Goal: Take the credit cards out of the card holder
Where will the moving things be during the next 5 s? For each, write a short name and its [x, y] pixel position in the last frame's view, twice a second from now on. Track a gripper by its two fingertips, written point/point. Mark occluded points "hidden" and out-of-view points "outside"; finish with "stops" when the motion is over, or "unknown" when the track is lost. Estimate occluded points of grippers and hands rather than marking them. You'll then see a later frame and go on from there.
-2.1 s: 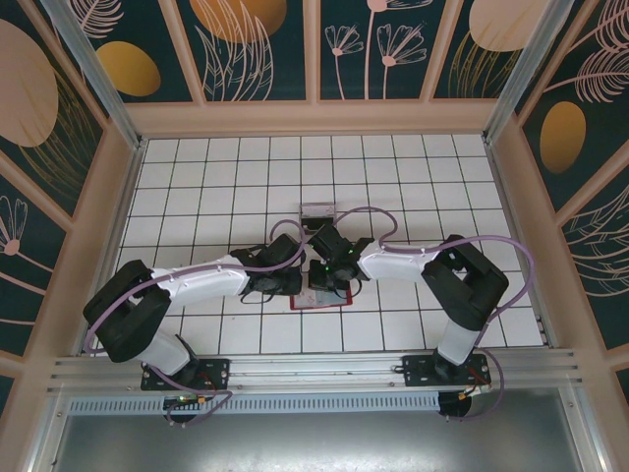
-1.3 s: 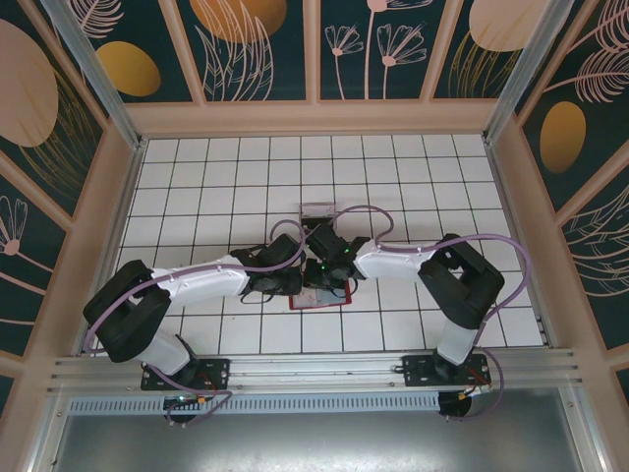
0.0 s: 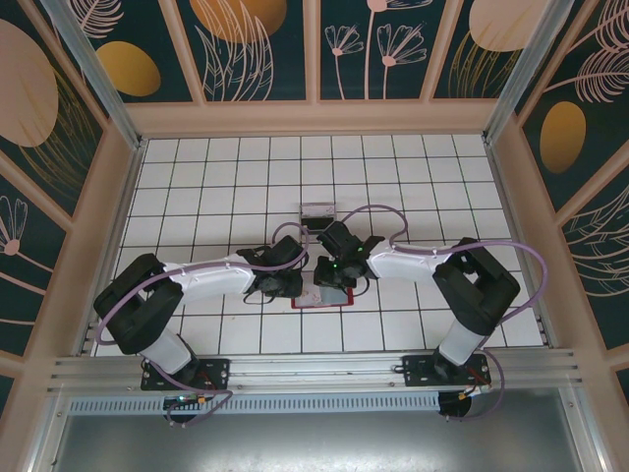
pale pink credit card: [310, 289] [310, 289] [310, 289] [310, 289] [312, 289] [316, 289] [316, 289] [320, 286] [327, 270] [334, 246] [328, 226]
robot's left gripper: [290, 288]/[296, 288] [290, 288]/[297, 288] [291, 288]/[297, 288] [291, 288]/[297, 288] [291, 287]/[297, 288] [291, 287]/[297, 288] [291, 287]/[297, 288] [291, 287]/[297, 288] [290, 287]/[296, 288] [288, 282]/[297, 282] [279, 282]/[289, 281]
robot's right gripper: [319, 281]/[324, 282] [317, 283]/[321, 283] [317, 284]/[321, 285] [317, 284]/[319, 285] [325, 286]/[325, 286] [328, 284]/[331, 285] [323, 285]/[326, 287] [326, 285]/[326, 285] [339, 275]/[339, 275] [340, 246]/[340, 246] [339, 229]/[339, 229]

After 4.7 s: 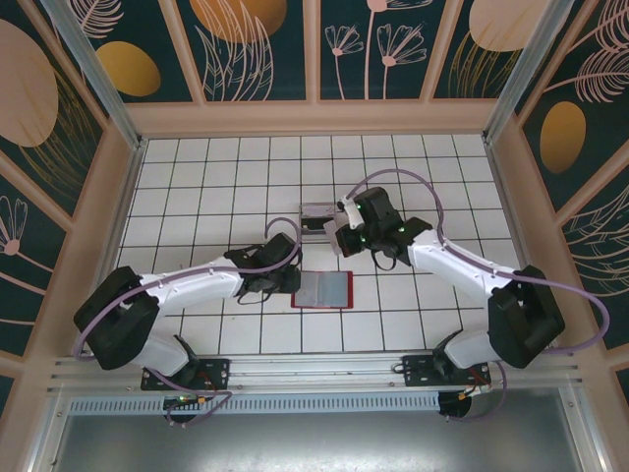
pale pink credit card: [334, 237] [323, 219] [320, 212] stops
robot's left gripper: [285, 281]/[295, 281] [272, 283]/[282, 283] [273, 284]/[283, 283] [272, 286]/[281, 285] [272, 286]/[281, 285] [271, 287]/[280, 286] [270, 288]/[280, 286] [277, 291]/[285, 291] [285, 292]/[293, 292] [275, 278]/[283, 278] [266, 278]/[273, 278]
robot's right gripper: [340, 237]/[340, 237] [335, 224]/[335, 223] [324, 209]/[324, 208] [319, 206]/[319, 205] [320, 215]/[320, 212] [318, 201]/[318, 192] [320, 192]/[323, 184] [320, 224]/[324, 220] [328, 247]/[331, 247] [308, 273]/[317, 275] [293, 282]/[304, 283]

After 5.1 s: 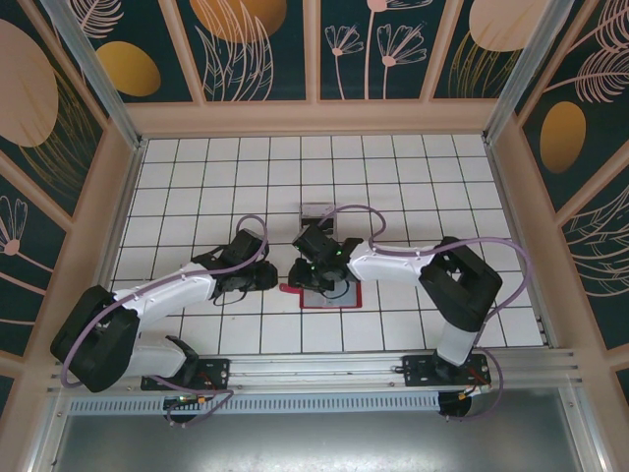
robot's right gripper: [294, 283]/[304, 285] [300, 289]/[311, 290] [310, 287]/[323, 287] [317, 286]/[333, 286] [290, 288]/[306, 289] [294, 290]/[309, 291] [313, 290]/[329, 290] [320, 289]/[337, 287] [334, 290]/[354, 288] [341, 289]/[360, 291] [344, 289]/[361, 291]

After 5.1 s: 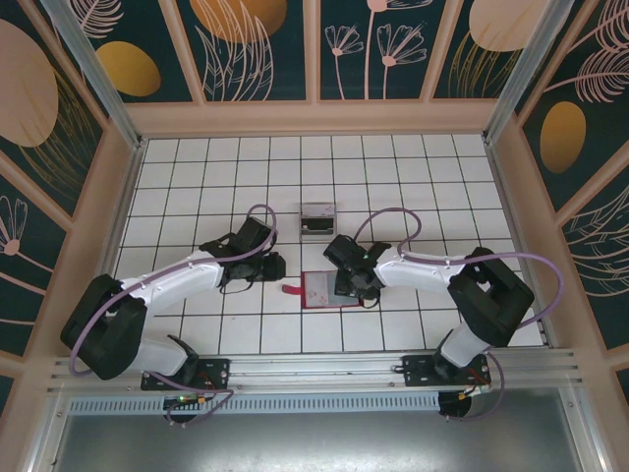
red card holder: [331, 289] [317, 289] stops
pale pink credit card: [317, 290] [303, 290] stops
robot's left gripper: [275, 271]/[282, 270] [288, 281]/[295, 282] [286, 288]/[293, 288] stops
robot's right gripper: [344, 289]/[360, 291] [331, 288]/[346, 290] [325, 278]/[341, 281] [307, 280]/[316, 281] [304, 286]/[312, 287] [308, 285]/[316, 286] [309, 284]/[317, 284] [311, 284]/[319, 284] [311, 286]/[318, 287] stops

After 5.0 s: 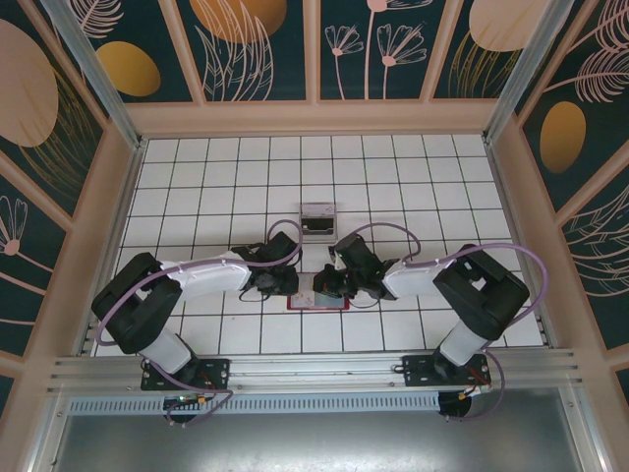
pale pink credit card: [305, 291] [311, 291] [321, 286] [331, 279] [338, 248] [330, 228] [322, 215] [319, 206] stops
robot's left gripper: [287, 287]/[293, 288] [286, 287]/[293, 287] [286, 287]/[293, 287] [286, 286]/[293, 286] [286, 276]/[294, 276] [280, 282]/[289, 282] [272, 282]/[281, 282] [265, 280]/[274, 280] [261, 281]/[271, 280] [261, 280]/[270, 278] [250, 278]/[271, 274]
robot's right gripper: [313, 288]/[314, 288] [321, 288]/[321, 288] [332, 285]/[332, 285] [338, 278]/[338, 278] [343, 248]/[343, 247] [341, 230]/[341, 230] [328, 217]/[328, 217] [322, 202]/[322, 202] [321, 210]/[321, 209] [319, 211]/[319, 206] [322, 202]/[323, 194]

